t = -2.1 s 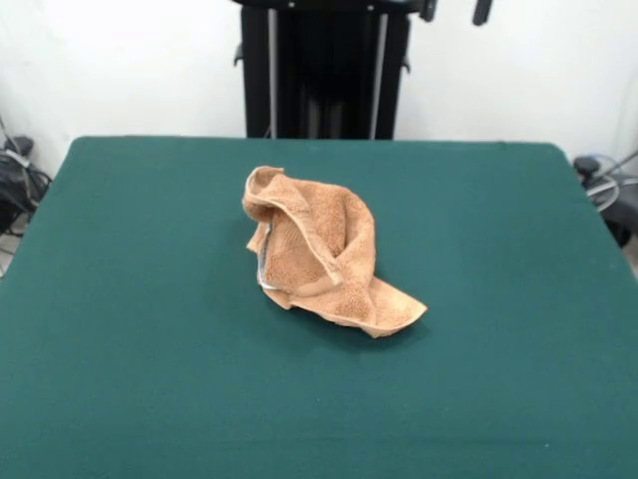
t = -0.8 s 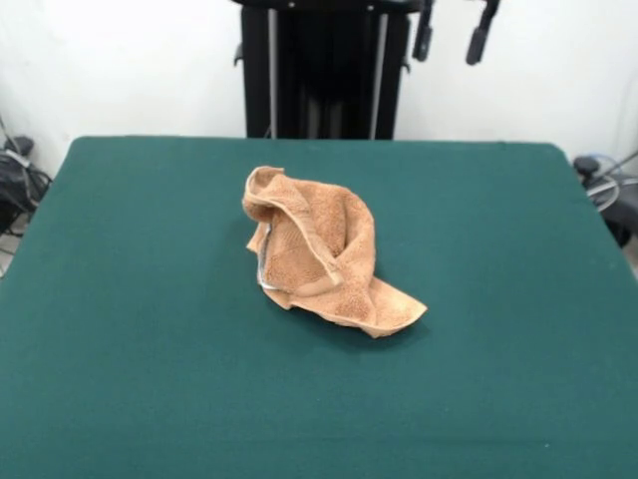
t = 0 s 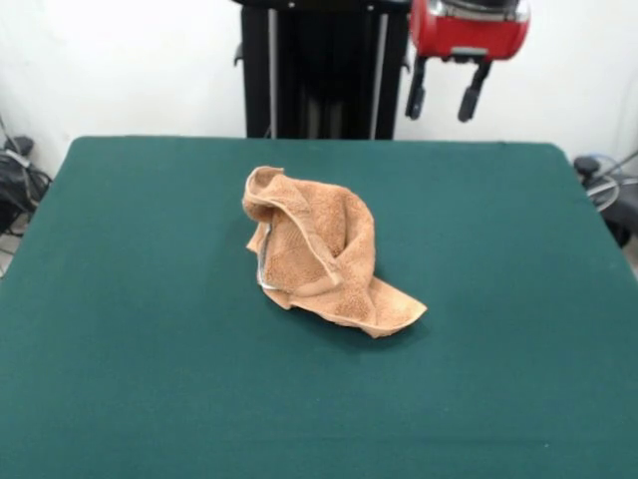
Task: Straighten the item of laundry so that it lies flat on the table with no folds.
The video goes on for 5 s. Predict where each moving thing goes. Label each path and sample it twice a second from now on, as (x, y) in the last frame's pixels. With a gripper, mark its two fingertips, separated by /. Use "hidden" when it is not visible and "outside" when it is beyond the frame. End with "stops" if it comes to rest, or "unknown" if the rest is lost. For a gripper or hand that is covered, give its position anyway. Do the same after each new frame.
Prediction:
gripper: (459, 117)/(422, 116) (456, 151)/(418, 151) (454, 177)/(416, 176) (451, 192)/(414, 192) (438, 198)/(400, 197) (398, 198)/(358, 195) (370, 192)/(327, 188) (363, 191)/(319, 188) (356, 187)/(313, 184) (357, 178)/(317, 176) (358, 167)/(319, 165)

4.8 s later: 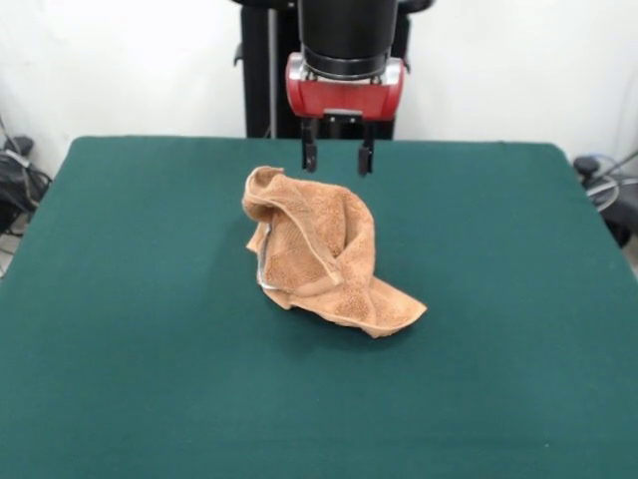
gripper: (360, 171)/(320, 169) (350, 162)/(312, 160) (350, 158)/(314, 157) (352, 157)/(316, 157) (351, 157)/(315, 157) (340, 160)/(304, 159) (318, 161)/(282, 160) (307, 161)/(270, 160) (296, 151)/(258, 150) (304, 116)/(266, 115) (314, 104)/(277, 103)

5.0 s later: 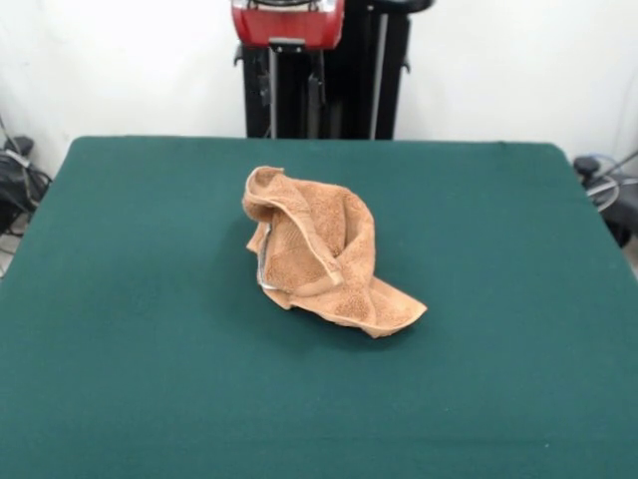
gripper: (314, 104)/(277, 103) (328, 121)/(291, 121) (335, 148)/(298, 149) (334, 168)/(297, 170) (328, 178)/(291, 179) (324, 185)/(285, 186) (331, 206)/(292, 208) (341, 218)/(302, 220) (341, 218)/(302, 220) (345, 223)/(304, 225) (348, 230)/(308, 233)

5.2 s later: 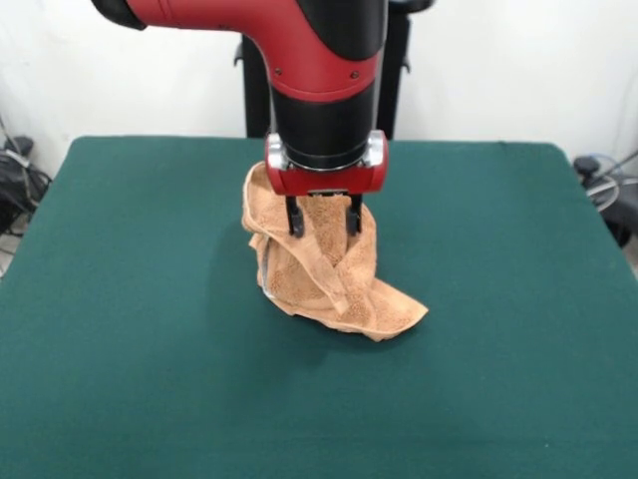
gripper: (349, 234)/(308, 236) (351, 238)/(310, 240) (359, 236)/(317, 238) (353, 234)/(311, 236) (341, 234)/(299, 236) (339, 234)/(297, 236) (327, 236)/(285, 238) (309, 241)/(268, 242) (311, 241)/(271, 242) (317, 240)/(278, 241) (320, 241)/(280, 242)

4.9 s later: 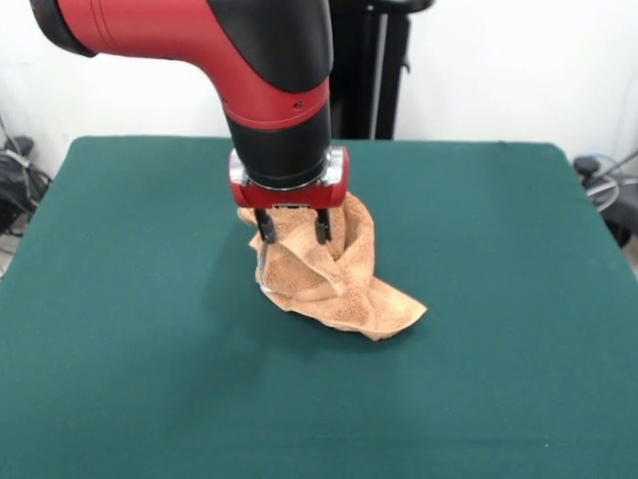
gripper: (319, 241)/(280, 242) (322, 243)/(282, 244) (328, 253)/(290, 254) (332, 263)/(294, 264) (334, 272)/(296, 274) (343, 278)/(304, 280) (360, 274)/(320, 277) (361, 271)/(320, 274) (348, 271)/(330, 272) (343, 271)/(343, 271) (344, 274)/(344, 274)

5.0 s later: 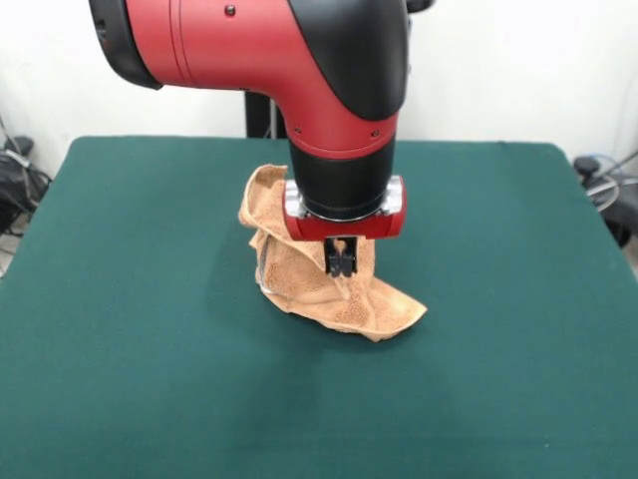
orange towel: (323, 256) (323, 256) (323, 256) (324, 256) (325, 255) (328, 254) (329, 254) (329, 254) (324, 255) (306, 260) (301, 260)
gripper: (344, 275)/(344, 275) (350, 276)/(335, 277) (362, 281)/(321, 283) (357, 274)/(317, 276) (357, 264)/(318, 266) (353, 265)/(333, 266) (349, 267)/(349, 267) (349, 268)/(349, 268) (323, 268)/(323, 268) (277, 266)/(277, 266) (263, 261)/(263, 261)

